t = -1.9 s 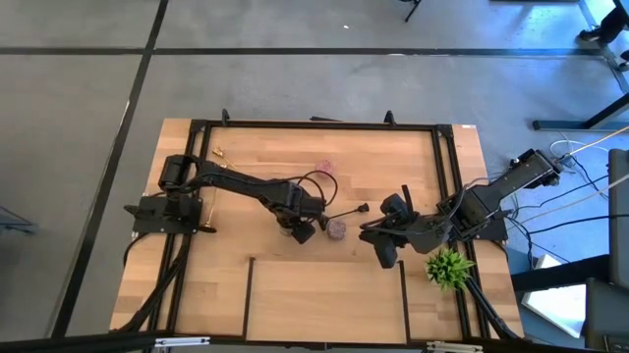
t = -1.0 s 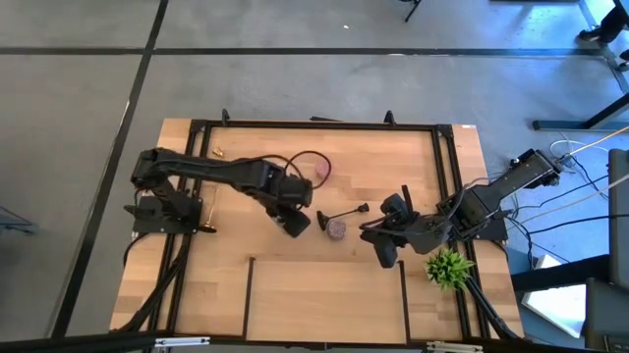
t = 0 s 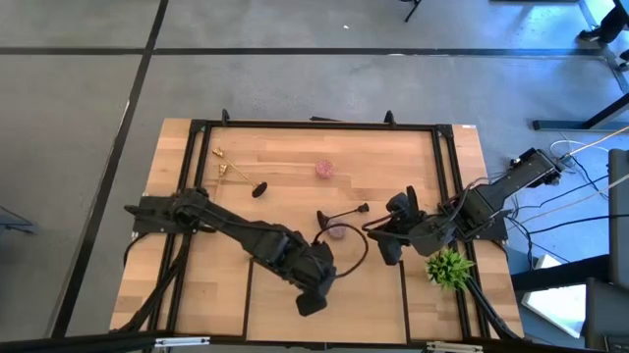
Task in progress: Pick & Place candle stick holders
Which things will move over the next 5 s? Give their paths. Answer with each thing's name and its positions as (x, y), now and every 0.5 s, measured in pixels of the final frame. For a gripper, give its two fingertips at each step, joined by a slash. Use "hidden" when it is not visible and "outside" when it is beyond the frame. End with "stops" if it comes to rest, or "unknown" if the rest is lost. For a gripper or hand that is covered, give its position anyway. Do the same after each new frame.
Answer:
robot's left gripper: (306, 267)/(315, 293) (308, 269)/(318, 297) (309, 269)/(319, 297) (314, 270)/(322, 299) (314, 270)/(322, 299) (317, 265)/(325, 296) (317, 266)/(324, 297) (325, 245)/(332, 277) (307, 179)/(331, 201) (285, 165)/(309, 183) (260, 153)/(277, 175)
robot's right gripper: (369, 236)/(371, 233) (369, 236)/(371, 234) (369, 236)/(371, 233) (369, 236)/(371, 234) (369, 236)/(371, 234) (369, 236)/(371, 234) (369, 236)/(371, 234) (369, 236)/(372, 234) (368, 233)/(370, 230) (349, 202)/(351, 199) (345, 180)/(347, 179)

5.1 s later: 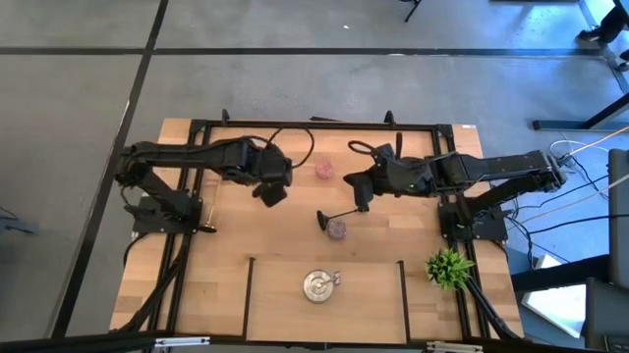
robot's left gripper: (259, 163)/(274, 185) (254, 180)/(273, 197) (255, 183)/(276, 197) (224, 184)/(249, 191) (236, 181)/(259, 191) (248, 183)/(272, 183) (239, 171)/(259, 168) (236, 189)/(253, 182) (240, 187)/(255, 177) (242, 181)/(250, 176) (243, 178)/(247, 176)
robot's right gripper: (344, 178)/(346, 176) (334, 177)/(338, 174) (329, 182)/(339, 174) (326, 182)/(337, 175) (328, 200)/(337, 191) (333, 208)/(340, 197) (338, 216)/(344, 203) (340, 219)/(346, 206) stops

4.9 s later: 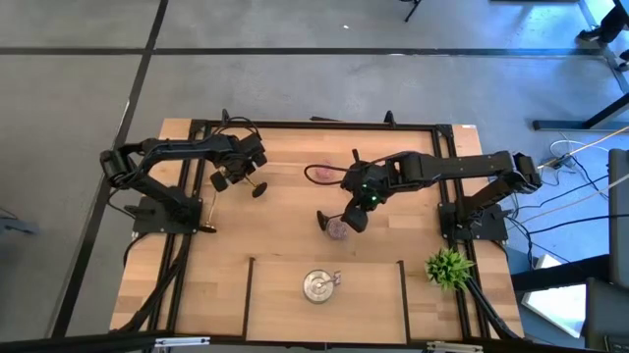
tall gold candlestick holder: (241, 174) (243, 172) (248, 159) (254, 145) (259, 157) (259, 208) (265, 251) (277, 279) (276, 288) (275, 302) (274, 313)
robot's left gripper: (243, 178)/(248, 175) (248, 178)/(249, 178) (252, 167)/(253, 166) (258, 136)/(258, 136) (267, 172)/(268, 172) (261, 226)/(261, 227) (273, 257)/(273, 258) (283, 279)/(283, 280) (277, 291)/(277, 292) (278, 315)/(278, 316) (280, 315)/(279, 317)
robot's right gripper: (342, 220)/(348, 207) (341, 220)/(348, 207) (341, 220)/(348, 208) (343, 225)/(349, 212) (344, 231)/(351, 218) (331, 233)/(339, 221) (328, 241)/(335, 228) (333, 241)/(339, 228) stops

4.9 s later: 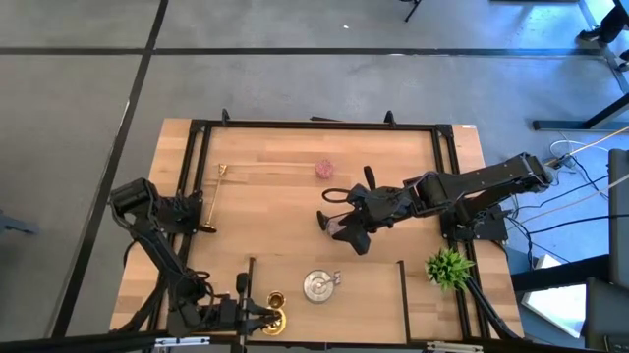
tall gold candlestick holder: (274, 313) (276, 311) (276, 311) (273, 311) (273, 311) (274, 314) (274, 319) (272, 328) (270, 333) stops
robot's left gripper: (279, 315)/(279, 317) (282, 314)/(282, 316) (281, 313)/(281, 315) (280, 312)/(280, 315) (280, 313)/(280, 316) (280, 311)/(280, 315) (280, 311)/(280, 324) (273, 332)/(269, 350) (270, 325)/(268, 343) stops

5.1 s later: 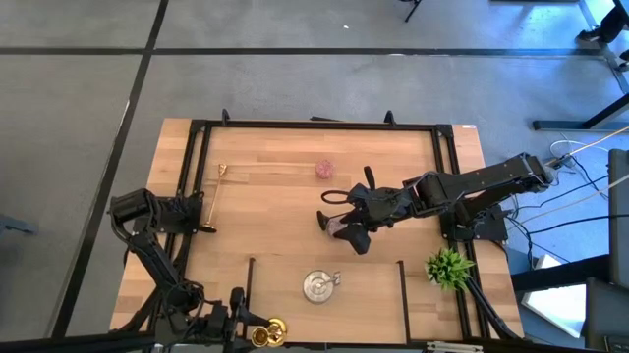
tall gold candlestick holder: (270, 333) (270, 333) (270, 333) (271, 331) (271, 324) (268, 319) stops
robot's left gripper: (271, 324)/(268, 341) (271, 325)/(268, 341) (272, 323)/(270, 340) (277, 318)/(275, 335) (274, 310)/(275, 327) (266, 310)/(267, 326) (244, 297)/(246, 313) (255, 271)/(259, 283) (267, 226)/(269, 229) (268, 170)/(268, 170) (259, 127)/(259, 127)
robot's right gripper: (334, 236)/(340, 223) (334, 235)/(340, 222) (334, 235)/(340, 222) (335, 236)/(341, 222) (335, 236)/(341, 222) (334, 234)/(341, 221) (334, 234)/(341, 221) (334, 233)/(340, 219) (331, 230)/(338, 216) (329, 222)/(337, 208) (324, 209)/(328, 195)

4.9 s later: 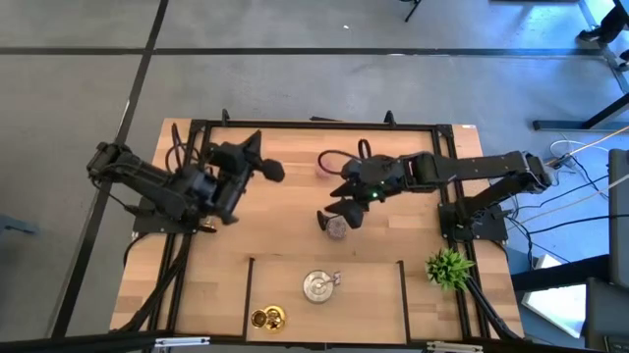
robot's left gripper: (260, 130)/(260, 130) (258, 126)/(259, 126) (300, 160)/(300, 160) (242, 173)/(242, 173) (224, 176)/(224, 176) (216, 199)/(224, 202) (206, 203)/(219, 206) (208, 203)/(220, 206) (209, 203)/(220, 206) (211, 201)/(218, 206) (206, 201)/(213, 206)

